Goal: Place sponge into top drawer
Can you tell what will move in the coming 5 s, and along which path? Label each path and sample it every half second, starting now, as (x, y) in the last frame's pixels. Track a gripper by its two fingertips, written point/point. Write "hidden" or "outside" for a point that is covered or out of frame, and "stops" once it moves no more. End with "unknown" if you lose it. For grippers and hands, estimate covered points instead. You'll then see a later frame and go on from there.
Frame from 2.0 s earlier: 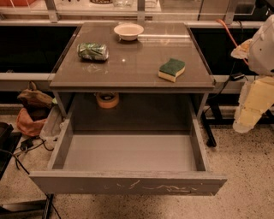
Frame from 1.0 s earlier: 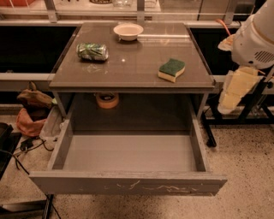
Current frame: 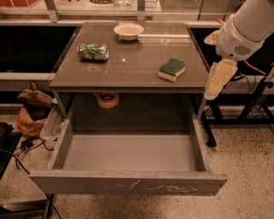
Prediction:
robot gripper with yellow fingers: (209, 97)/(205, 41) (194, 85)/(189, 34) (182, 78)/(176, 33) (176, 77)/(171, 34) (173, 78)/(169, 36) (171, 80)/(167, 40) (170, 82)/(165, 44) (170, 83)/(166, 47) (171, 85)/(167, 50) (172, 85)/(167, 53) (171, 85)/(166, 60)

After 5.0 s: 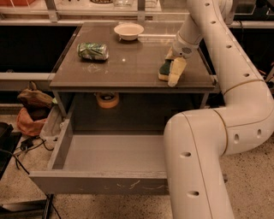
green and yellow sponge: (170, 71) (167, 68) (167, 60) (169, 58) (171, 66) (173, 80) (171, 93) (156, 109) (142, 120) (128, 127) (115, 134)
robot gripper with yellow fingers: (171, 85)/(166, 60) (170, 80)/(164, 61) (170, 73)/(161, 60) (173, 72)/(160, 64) (176, 80)/(162, 72) (179, 95)/(163, 87) (177, 109)/(161, 100) (163, 124)/(147, 116) (148, 135)/(133, 127) (134, 142)/(120, 134) (119, 149)/(107, 142)

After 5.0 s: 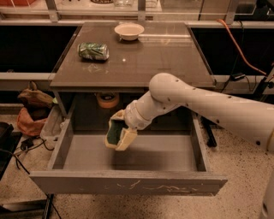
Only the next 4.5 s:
green and yellow sponge: (115, 134) (105, 133) (103, 136) (103, 141) (104, 143) (104, 143) (104, 142) stops
robot gripper with yellow fingers: (119, 149)/(107, 142) (109, 148)/(98, 139) (107, 151)/(96, 142) (107, 155)/(98, 141) (107, 156)/(98, 141) (107, 156)/(98, 140) (106, 156)/(99, 137) (113, 161)/(110, 118) (124, 157)/(123, 112) (135, 154)/(136, 106)

